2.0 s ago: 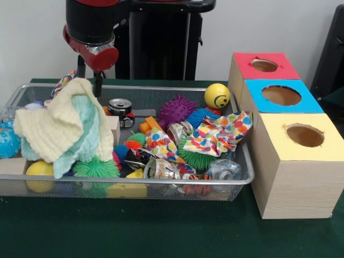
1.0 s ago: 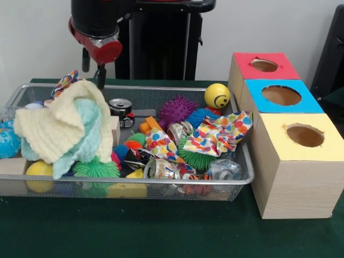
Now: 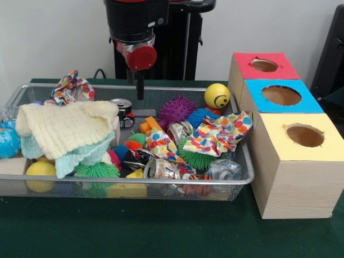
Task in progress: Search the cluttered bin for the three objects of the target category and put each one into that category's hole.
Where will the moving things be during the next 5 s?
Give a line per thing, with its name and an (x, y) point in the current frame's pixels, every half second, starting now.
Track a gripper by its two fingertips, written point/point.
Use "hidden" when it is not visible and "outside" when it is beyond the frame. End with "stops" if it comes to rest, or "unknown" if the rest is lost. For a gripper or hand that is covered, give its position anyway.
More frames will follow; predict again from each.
gripper: (136, 95)/(128, 84) (101, 84)/(92, 71) (62, 90)/(55, 77) (80, 98)/(71, 86) (117, 104)/(105, 92) (138, 106)/(124, 93) (145, 115)/(129, 102) (174, 144)/(155, 130) (205, 167)/(186, 154) (195, 164)/(178, 151) (179, 163)/(162, 150)

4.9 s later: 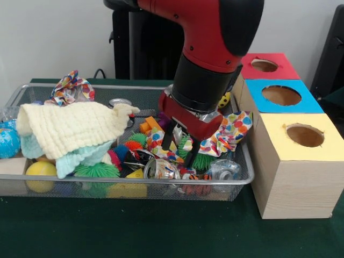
gripper: (182, 162)/(165, 149) (171, 166)/(155, 154) (170, 166)/(155, 154) (185, 165)/(172, 154) (197, 164)/(184, 153) (192, 169)/(178, 159) (182, 177)/(165, 168) (182, 178)/(162, 170) (184, 178)/(163, 170) (200, 171)/(179, 164) (209, 150)/(188, 143)

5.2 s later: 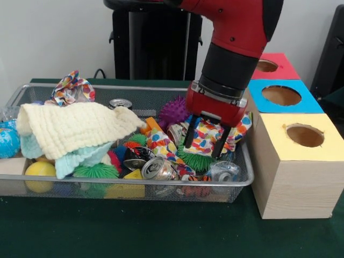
small plush tiger: (196, 186) (195, 186) (194, 185) (194, 184) (193, 181) (189, 179) (188, 178) (187, 153) (191, 110) (196, 67) (194, 55)
crumpled polka-dot paper: (219, 134) (212, 135) (206, 136) (205, 136) (203, 136) (202, 135) (202, 134) (206, 134) (203, 134) (197, 134) (197, 134)
crushed silver can: (160, 175) (159, 174) (159, 174) (158, 173) (157, 172) (155, 171) (154, 170) (159, 175) (162, 176) stops
gripper: (208, 155)/(187, 148) (202, 170)/(182, 164) (203, 189)/(182, 183) (202, 191)/(182, 185) (199, 193)/(179, 186) (179, 196)/(179, 196) (178, 196)/(178, 196) (179, 173)/(179, 173) (183, 117)/(183, 117) (185, 84)/(185, 84) (182, 69)/(182, 69)

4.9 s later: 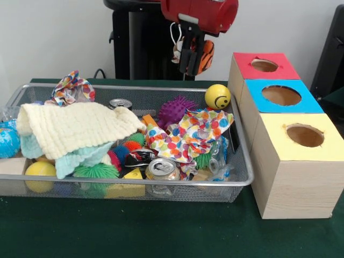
small plush tiger: (193, 55) (196, 51) (212, 46) (229, 46) (239, 49) (250, 50) (260, 52) (257, 56) stops
gripper: (182, 71)/(182, 71) (183, 64)/(183, 64) (199, 57)/(199, 57) (219, 57)/(219, 57) (227, 61)/(227, 61) (238, 58)/(238, 58) (250, 63)/(250, 63) (247, 67)/(247, 67) (248, 67)/(248, 67) (248, 67)/(248, 67) (249, 68)/(237, 58)

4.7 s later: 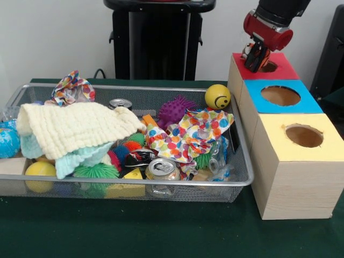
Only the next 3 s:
small plush tiger: (256, 56) (260, 58) (263, 59) stops
gripper: (248, 67)/(248, 67) (248, 68)/(237, 59) (248, 68)/(237, 59) (249, 68)/(238, 59) (249, 69)/(238, 59) (245, 67)/(234, 57) (228, 45)/(219, 34)

